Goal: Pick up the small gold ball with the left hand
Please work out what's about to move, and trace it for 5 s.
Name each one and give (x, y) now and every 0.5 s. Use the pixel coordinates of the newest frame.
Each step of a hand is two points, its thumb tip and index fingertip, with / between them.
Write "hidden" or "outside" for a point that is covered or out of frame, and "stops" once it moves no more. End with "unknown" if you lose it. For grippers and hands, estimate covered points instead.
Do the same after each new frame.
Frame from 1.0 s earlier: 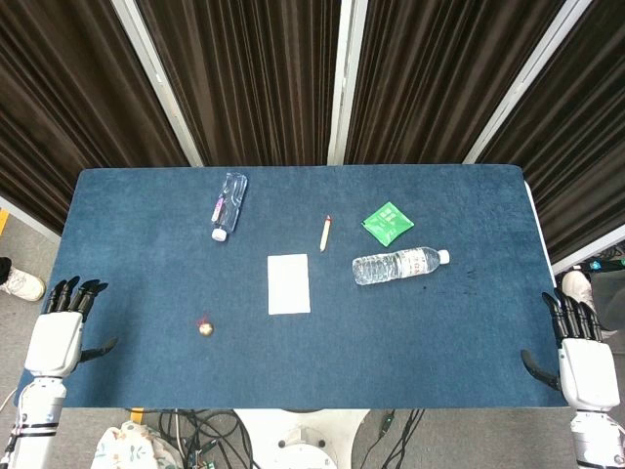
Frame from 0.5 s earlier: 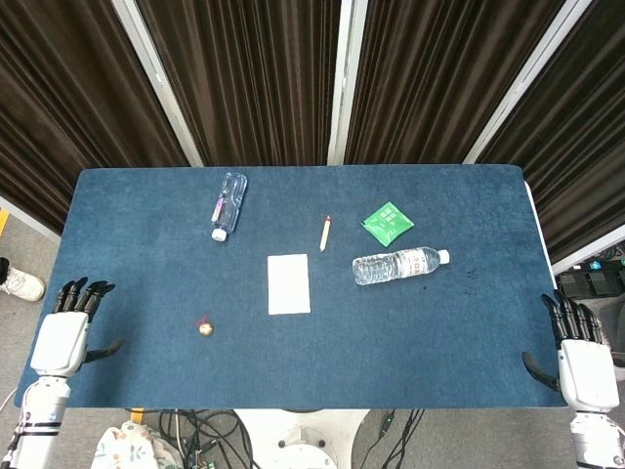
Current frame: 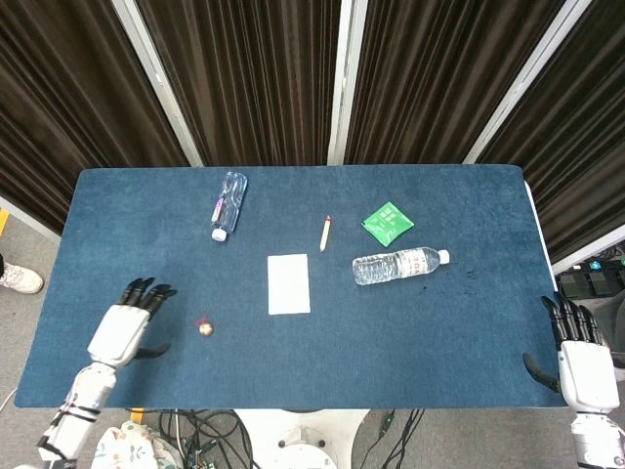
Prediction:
small gold ball with red string: (206, 329) (206, 329) (206, 329) (206, 329) (206, 330) (206, 330) (206, 330) (206, 329) (196, 311) (188, 301) (190, 301)
left robot hand: (169, 345)/(177, 291) (197, 346)/(210, 303) (200, 339)/(207, 314) (202, 335)/(205, 320) (202, 334)/(204, 323) (203, 333)/(205, 324) (203, 332)/(204, 325) (203, 331)/(202, 325) (192, 313)/(190, 308) (184, 304)/(181, 298) (184, 304)/(180, 298)

